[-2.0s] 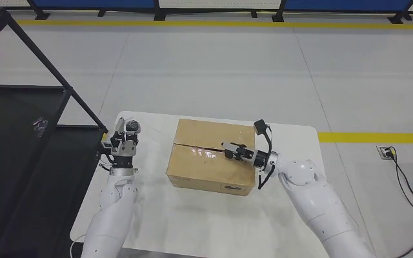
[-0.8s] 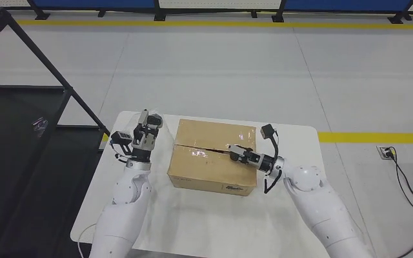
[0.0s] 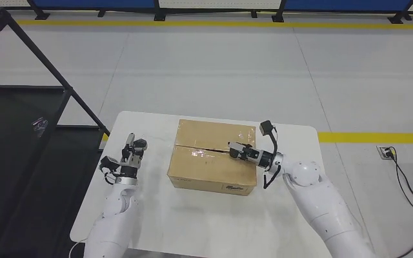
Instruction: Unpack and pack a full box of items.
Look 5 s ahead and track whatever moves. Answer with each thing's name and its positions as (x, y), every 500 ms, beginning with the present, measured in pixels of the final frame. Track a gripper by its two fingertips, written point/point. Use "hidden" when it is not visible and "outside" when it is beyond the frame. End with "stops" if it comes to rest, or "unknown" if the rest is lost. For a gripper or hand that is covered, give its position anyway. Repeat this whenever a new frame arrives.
clear tape strip: (154, 144) (160, 152) (165, 153) (167, 144) (165, 137) (163, 142) (163, 146) (166, 145) (167, 142) (165, 136) (162, 131)
robot's left gripper: (142, 141)/(130, 133) (156, 160)/(140, 144) (165, 159)/(148, 138) (168, 146)/(148, 124) (164, 130)/(135, 115) (168, 134)/(143, 119) (152, 153)/(135, 135) (162, 153)/(141, 132) (173, 140)/(145, 121) (163, 128)/(129, 115) (162, 125)/(127, 114)
robot's right gripper: (230, 143)/(232, 149) (226, 141)/(229, 147) (225, 140)/(229, 146) (224, 140)/(228, 146) (224, 140)/(228, 146) (223, 141)/(228, 147) stops

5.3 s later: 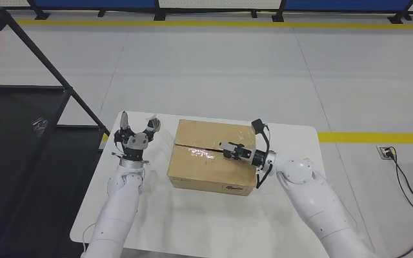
clear tape strip: (161, 128) (164, 128) (168, 127) (174, 125) (185, 124) (194, 125) (194, 123) (195, 121) (202, 119) (215, 119) (210, 116)
robot's left gripper: (158, 120)/(122, 113) (156, 113)/(113, 109) (169, 120)/(128, 113) (173, 118)/(130, 110) (187, 117)/(145, 109) (197, 118)/(156, 110) (191, 115)/(149, 107) (184, 117)/(148, 109) (177, 131)/(146, 120) (177, 147)/(144, 133) (190, 156)/(159, 139)
robot's right gripper: (221, 144)/(226, 149) (219, 144)/(224, 148) (216, 145)/(224, 142) (211, 153)/(225, 140) (184, 170)/(211, 143) (186, 149)/(202, 139) (202, 137)/(202, 137) (211, 131)/(211, 131) (226, 119)/(226, 118) (225, 113)/(226, 112) (221, 106)/(222, 106)

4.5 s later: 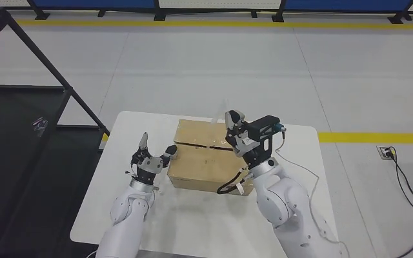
cardboard box: (214, 157) (214, 157) (220, 156) stops
clear tape strip: (215, 119) (210, 116) (207, 118) (206, 121) (207, 120) (204, 124) (202, 130) stops
robot's left gripper: (177, 147)/(144, 133) (190, 156)/(159, 139) (205, 159)/(174, 143) (203, 152)/(189, 144) (192, 147)/(191, 147) (174, 145)/(173, 145) (167, 145)/(167, 145) stops
robot's right gripper: (225, 113)/(226, 112) (221, 106)/(222, 106) (219, 106)/(219, 106) (219, 107)/(219, 107) (220, 106)/(220, 106) (232, 108)/(233, 108) (237, 122)/(237, 122) (241, 116)/(241, 116) (246, 118)/(246, 118) (238, 123)/(238, 122) (237, 127)/(237, 127)

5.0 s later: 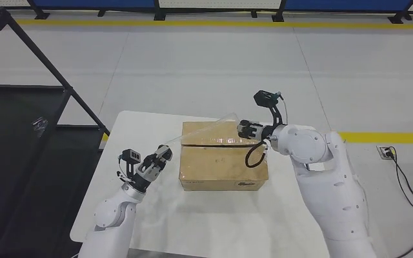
clear tape strip: (205, 128) (204, 131) (204, 134) (204, 137) (203, 137) (208, 143) (216, 148) (219, 146) stops
robot's left gripper: (168, 146)/(168, 146) (170, 144)/(170, 144) (170, 145)/(170, 144) (173, 147)/(173, 147) (174, 145)/(174, 144) (176, 146)/(176, 146) (177, 148)/(177, 147) stops
robot's right gripper: (237, 127)/(237, 127) (235, 138)/(235, 138) (234, 141)/(234, 141) (231, 137)/(232, 137) (229, 138)/(229, 138) (233, 131)/(240, 144) (245, 113)/(259, 145) (253, 110)/(265, 143) (258, 107)/(268, 138) (268, 103)/(274, 131) (250, 111)/(265, 130)

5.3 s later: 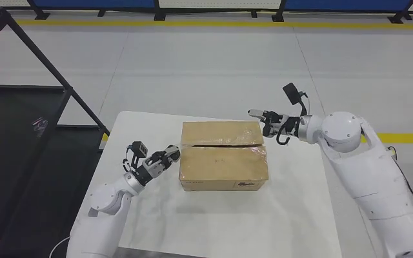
robot's right gripper: (248, 111)/(265, 129) (239, 121)/(273, 120) (241, 129)/(269, 126) (248, 129)/(260, 127) (247, 130)/(258, 128) (249, 131)/(256, 129) (250, 126)/(250, 126) (251, 125)/(252, 125) (260, 139)/(260, 139) stops

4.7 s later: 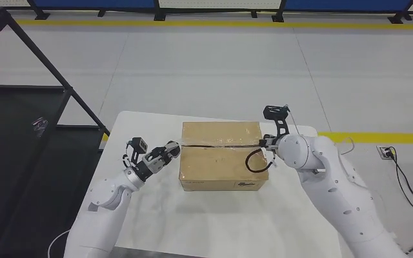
robot's left gripper: (178, 143)/(178, 143) (180, 147)/(176, 140) (172, 148)/(166, 138) (167, 145)/(161, 136) (159, 146)/(152, 137) (162, 146)/(155, 137) (164, 147)/(157, 138) (164, 148)/(157, 139) (165, 148)/(158, 140) (187, 143)/(179, 133) (221, 138)/(221, 127)
robot's right gripper: (261, 141)/(262, 141) (261, 142)/(261, 142) (261, 142)/(262, 142) (262, 143)/(262, 143) (261, 143)/(262, 143) (262, 143)/(262, 143) (250, 144)/(280, 146) (255, 141)/(286, 144) (259, 140)/(296, 145) (260, 139)/(297, 145) (265, 139)/(301, 147)

